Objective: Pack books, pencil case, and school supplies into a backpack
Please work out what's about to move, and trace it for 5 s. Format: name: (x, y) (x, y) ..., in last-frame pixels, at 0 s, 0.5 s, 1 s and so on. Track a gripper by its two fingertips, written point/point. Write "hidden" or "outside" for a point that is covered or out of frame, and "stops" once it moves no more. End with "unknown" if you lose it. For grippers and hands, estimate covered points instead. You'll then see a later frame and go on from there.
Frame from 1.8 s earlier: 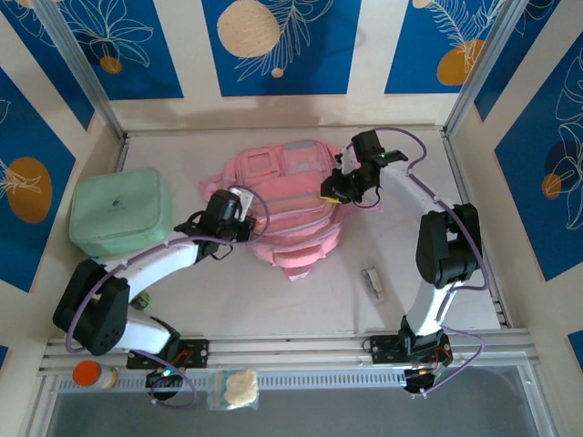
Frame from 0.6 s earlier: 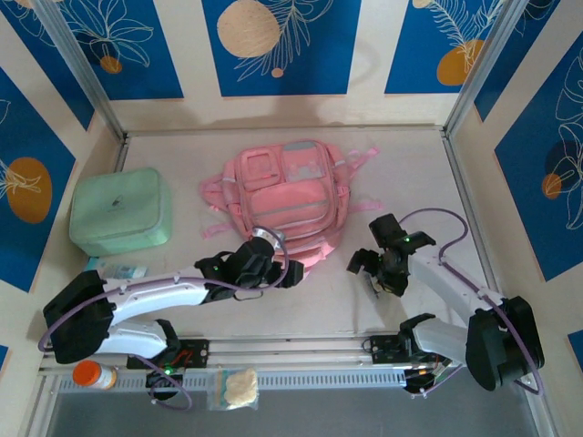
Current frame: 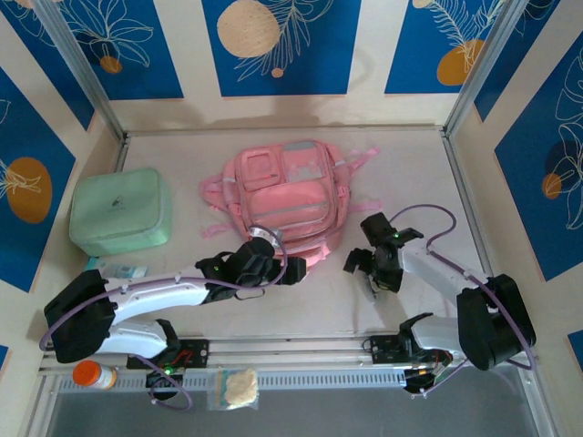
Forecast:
small grey and white stapler: (371, 285) (362, 288) (359, 289) (359, 289) (363, 273) (367, 261) (363, 257) (360, 253) (359, 254) (359, 254) (354, 248)
left gripper: (302, 272)/(300, 264) (298, 272)/(297, 264) (297, 273)/(295, 265) (296, 273)/(294, 265) (288, 256)/(293, 245) (282, 245)/(293, 231) (282, 247)/(297, 238) (278, 235)/(295, 227) (279, 239)/(294, 230) (282, 238)/(291, 233) (293, 230)/(297, 228)
right gripper: (346, 271)/(376, 288) (341, 287)/(375, 299) (342, 289)/(371, 298) (346, 290)/(366, 297) (353, 274)/(370, 280) (358, 259)/(372, 265) (354, 255)/(369, 260) (350, 252)/(365, 257) (350, 253)/(364, 258) (350, 253)/(364, 258) (346, 246)/(360, 251)

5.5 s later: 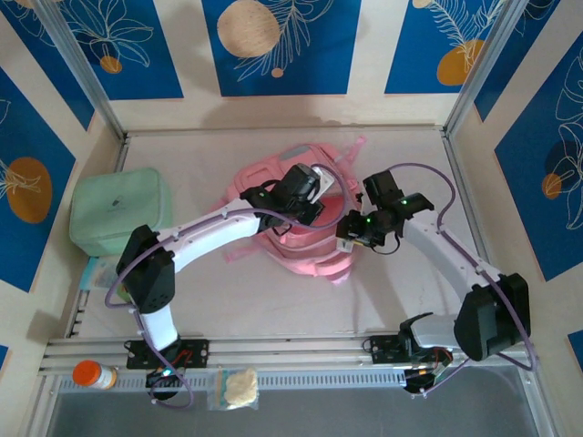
small grey and white stapler: (347, 238) (334, 220) hidden hidden hidden hidden hidden hidden hidden hidden hidden
left gripper: (307, 221)/(312, 218) (313, 219)/(318, 217) (313, 220)/(318, 217) (302, 222)/(306, 217) (273, 225)/(277, 216) (258, 226)/(262, 216) (265, 225)/(267, 216) (269, 225)/(271, 218) (267, 229)/(268, 225) (263, 233)/(265, 229) (273, 238)/(275, 234)
right gripper: (339, 234)/(352, 240) (329, 217)/(341, 226) (327, 214)/(336, 224) (326, 219)/(332, 229) (328, 233)/(332, 243) (316, 241)/(319, 250) (282, 239)/(285, 246) (258, 237)/(260, 243) (264, 238)/(266, 243) (264, 239)/(266, 242) (280, 245)/(281, 249)

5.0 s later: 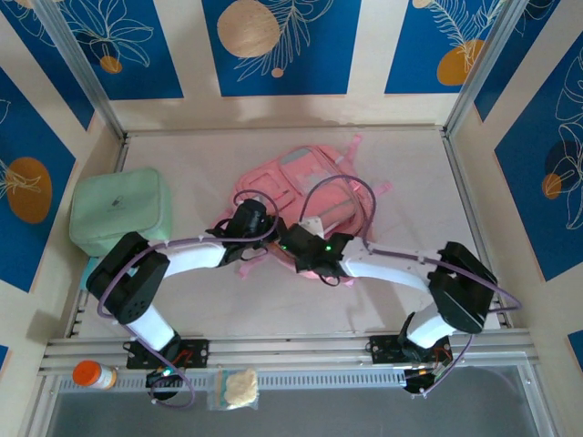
pink backpack: (305, 211) (307, 211) (307, 211) (307, 211) (307, 211) (302, 212) (290, 214) (283, 215) (282, 215) (282, 212) (282, 207)
left gripper: (273, 238)/(275, 234) (280, 236)/(282, 232) (301, 246)/(302, 238) (303, 251)/(304, 244) (299, 252)/(301, 247) (284, 247)/(286, 243) (254, 235)/(256, 229) (243, 232)/(244, 224) (247, 244)/(248, 237) (242, 241)/(244, 236) (236, 229)/(239, 224)
right gripper: (280, 245)/(281, 249) (319, 249)/(321, 252) (323, 249)/(325, 253) (323, 249)/(325, 253) (322, 249)/(324, 253) (322, 244)/(324, 248) (314, 240)/(316, 243) (299, 240)/(301, 244) (298, 240)/(300, 243) (301, 232)/(302, 236) (310, 216)/(312, 219)

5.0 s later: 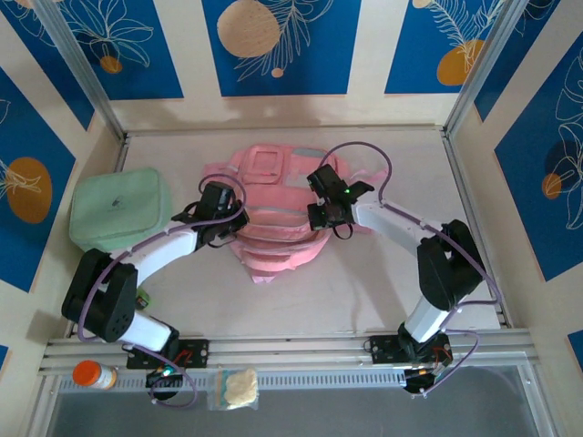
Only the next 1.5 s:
left gripper: (236, 229)/(239, 224) (233, 218)/(232, 208) (205, 224)/(175, 216) (208, 213)/(163, 207)
right gripper: (310, 216)/(312, 219) (347, 208)/(350, 215) (380, 222)/(390, 229) (368, 220)/(389, 227)

